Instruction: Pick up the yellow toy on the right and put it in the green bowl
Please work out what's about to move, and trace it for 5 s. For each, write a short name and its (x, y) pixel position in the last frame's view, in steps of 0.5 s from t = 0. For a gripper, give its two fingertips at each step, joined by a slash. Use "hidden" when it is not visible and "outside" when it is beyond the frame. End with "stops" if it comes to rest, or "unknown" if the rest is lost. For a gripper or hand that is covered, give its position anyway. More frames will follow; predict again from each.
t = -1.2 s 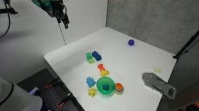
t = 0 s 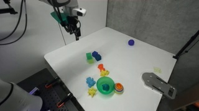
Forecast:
yellow spiky toy: (92, 92) (92, 92) (92, 92) (92, 92) (92, 92) (92, 92) (92, 92) (92, 90) (92, 85) (91, 79) (99, 75)
light blue animal toy: (91, 82) (91, 82) (91, 82) (91, 82) (91, 82) (91, 82) hidden hidden hidden hidden (88, 79)
gripper: (77, 40)/(71, 35) (84, 55)/(80, 49) (89, 71)/(86, 64) (91, 74)/(87, 66) (90, 80)/(87, 72) (92, 89)/(90, 79) (92, 94)/(90, 84) (91, 92)/(90, 87) (89, 88)/(88, 87) (89, 78)/(89, 77) (97, 74)/(96, 73)

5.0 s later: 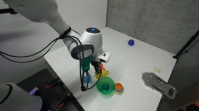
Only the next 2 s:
yellow spiky toy: (99, 75) (101, 82) stops
gripper: (97, 74)/(96, 73) (103, 77)/(101, 72) (99, 74)/(96, 65) (87, 63)/(83, 55) (78, 48)/(73, 41)

